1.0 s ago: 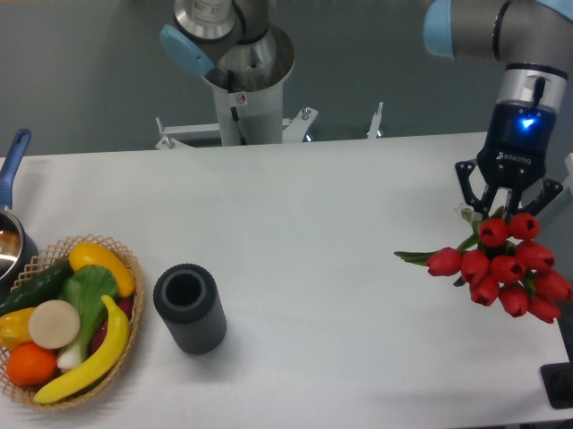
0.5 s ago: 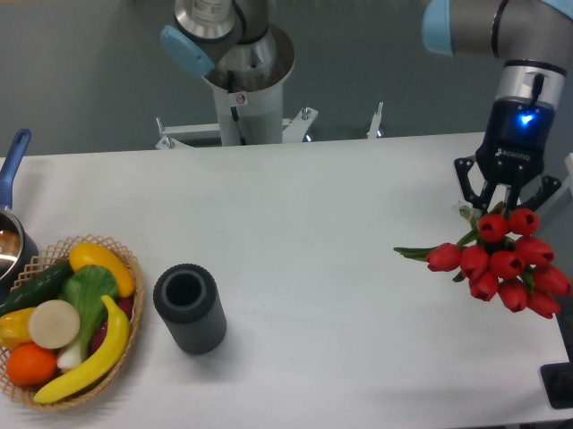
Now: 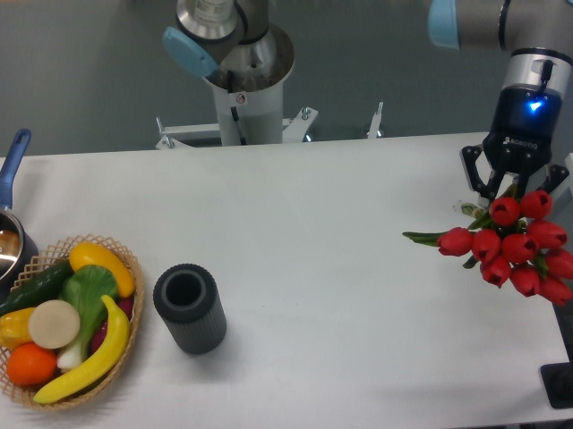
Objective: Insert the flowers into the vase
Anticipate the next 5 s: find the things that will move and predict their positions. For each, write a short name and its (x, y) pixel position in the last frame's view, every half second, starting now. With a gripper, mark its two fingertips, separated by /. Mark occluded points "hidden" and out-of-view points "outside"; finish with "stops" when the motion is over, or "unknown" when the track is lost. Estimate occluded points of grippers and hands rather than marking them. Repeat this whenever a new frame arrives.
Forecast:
red tulip bouquet: (509, 241) (492, 250) (432, 259) (317, 252) (207, 235) (142, 217) (109, 209) (120, 228) (137, 252) (143, 260) (148, 268)
gripper: (506, 227)/(484, 222) (488, 235)/(468, 230) (446, 252)/(426, 244) (334, 267)/(316, 254) (232, 263)/(219, 247) (166, 245)/(156, 228) (143, 243)/(134, 225) (152, 256)/(143, 238) (164, 276)/(155, 258) (170, 286)/(161, 269) (176, 292)/(167, 275)

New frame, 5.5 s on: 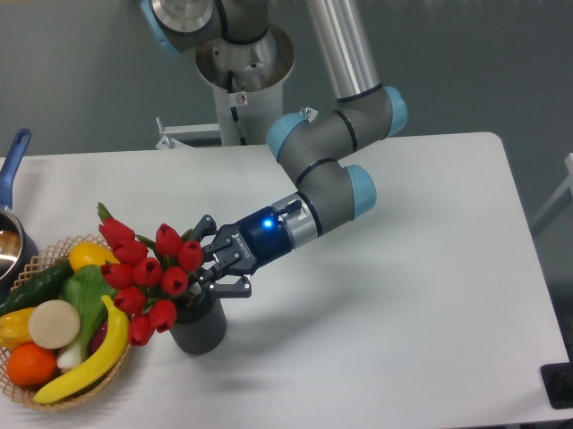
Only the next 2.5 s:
gripper: (177, 293)/(168, 276) (185, 301)/(168, 269) (216, 301)/(187, 255) (275, 274)/(238, 236) (407, 233)/(355, 211) (538, 175)/(474, 169)

